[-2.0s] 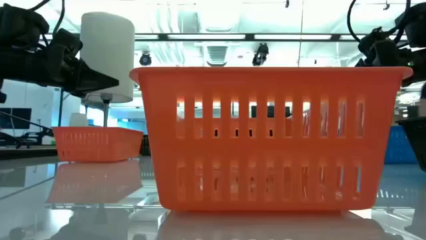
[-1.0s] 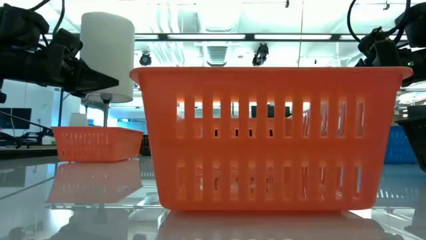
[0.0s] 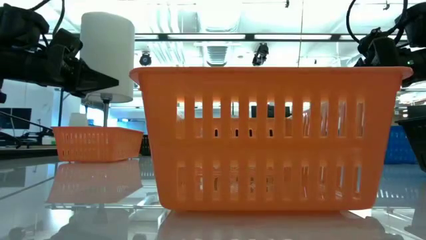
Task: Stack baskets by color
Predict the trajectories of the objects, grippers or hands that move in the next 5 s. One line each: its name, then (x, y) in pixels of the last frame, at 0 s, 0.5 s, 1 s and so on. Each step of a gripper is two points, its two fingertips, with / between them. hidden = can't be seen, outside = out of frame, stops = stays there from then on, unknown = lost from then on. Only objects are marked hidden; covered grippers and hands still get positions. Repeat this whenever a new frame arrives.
black plastic basket: (245, 143) (245, 143) (245, 143) (245, 143) (245, 143) (245, 143) (264, 109) (295, 53) (354, 52) (409, 67) (416, 87)
robot's right gripper: (324, 97)/(324, 97) (316, 69)/(316, 69) (292, 83)/(292, 83) (262, 103)/(266, 107) (241, 119)/(244, 121) (236, 141)/(237, 141) (247, 138)/(247, 138) (277, 75)/(277, 75) (382, 44)/(382, 44) outside outside

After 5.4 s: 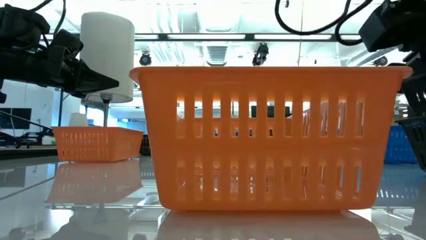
black plastic basket: (422, 103) (422, 107) (422, 113) (422, 118) (423, 116) (423, 117) (422, 123) (421, 125) (413, 124) (411, 130) (411, 133)
black plastic basket: (419, 142) (419, 142) (420, 141) (424, 135) (425, 132) (424, 133) (423, 136) (423, 137) (412, 141) stops
robot's left gripper: (116, 89)/(116, 89) (116, 89)/(116, 89) (116, 89)/(116, 89) (116, 89)/(116, 89) (116, 89)/(116, 89) (116, 89)/(116, 89) (116, 89)/(116, 89) (116, 88)/(116, 88) (116, 88)/(116, 88) (116, 96)/(116, 96) (118, 99)/(118, 99)
robot's right gripper: outside outside outside outside outside outside outside outside (383, 97)/(383, 97) (410, 114)/(408, 115) (422, 97)/(405, 106)

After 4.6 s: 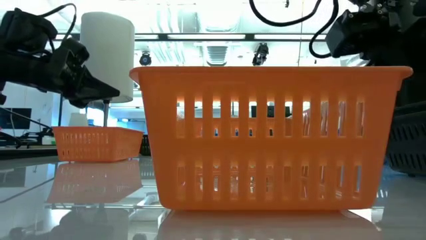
orange plastic basket: (98, 143) (98, 143) (98, 143) (98, 143) (98, 143) (98, 143) (98, 143) (98, 143) (103, 143) (129, 141) (174, 135)
robot's left gripper: (116, 99)/(115, 99) (118, 99)/(118, 99) (119, 100)/(119, 100) (120, 103)/(120, 103) (125, 98)/(125, 98) (134, 104)/(134, 104) (130, 112)/(130, 111) (130, 128)/(128, 130) (121, 145)/(121, 145) (152, 120)/(152, 120) (184, 106)/(184, 106)
robot's right gripper: (416, 113)/(410, 116) (420, 94)/(408, 101) (400, 74)/(400, 74) (367, 94)/(367, 95) (358, 113)/(358, 113) (371, 86)/(371, 86) (371, 79)/(371, 79) (370, 77)/(370, 77) (372, 79)/(372, 79) (357, 88)/(357, 88) (340, 85)/(340, 85)

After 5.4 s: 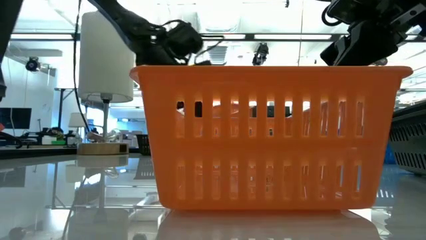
orange plastic basket: (210, 130) (233, 141) (236, 143) (236, 143) (236, 143) (237, 143) (249, 136) (296, 112) (310, 122) (316, 128) (313, 130)
robot's left gripper: (211, 122)/(211, 122) (224, 133)/(224, 133) (222, 107)/(223, 104) (196, 78)/(196, 76) (163, 74)/(163, 74) (152, 76)/(152, 76) stops
robot's right gripper: (331, 76)/(331, 76) (325, 71)/(324, 71) (293, 63)/(290, 67) (253, 85)/(253, 90) (228, 113)/(228, 114) (230, 142)/(229, 142) (239, 136)/(239, 136) (288, 80)/(288, 80) (314, 94)/(314, 94) (312, 95)/(312, 95) (312, 99)/(312, 99)

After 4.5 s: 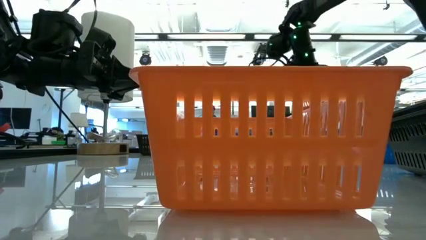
orange plastic basket: (316, 128) (313, 130) (311, 133) (309, 135) (308, 137) (308, 137) (310, 129) (312, 119) (311, 123) (308, 132) (306, 137)
robot's right gripper: (312, 95)/(312, 95) (312, 99)/(312, 99) (314, 112)/(314, 112) (309, 114)/(309, 113) (308, 111)/(307, 111) (307, 116)/(307, 116) (305, 102)/(306, 101) (294, 95)/(296, 95) (295, 118)/(306, 118) (298, 128)/(301, 128) (298, 113)/(298, 113)

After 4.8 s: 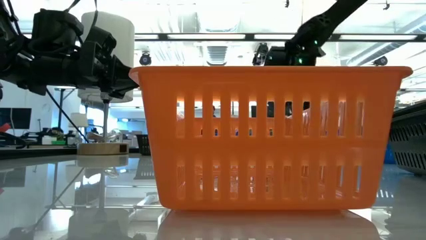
robot's left gripper: (153, 77)/(153, 77) (153, 77)/(153, 77) (153, 77)/(153, 77) (153, 77)/(153, 77) (153, 77)/(153, 77) (153, 77)/(153, 77) (153, 77)/(153, 77) (163, 85)/(163, 85) (204, 93)/(204, 93) (221, 105)/(222, 105) (220, 126)/(223, 128)
robot's right gripper: (298, 122)/(299, 122) (301, 116)/(301, 116) (302, 124)/(302, 124) (301, 130)/(305, 128) (283, 125)/(284, 125) (287, 132)/(287, 132) (294, 127)/(294, 127) (248, 105)/(248, 105) (260, 75)/(260, 75) (279, 67)/(279, 67) (281, 70)/(281, 70)

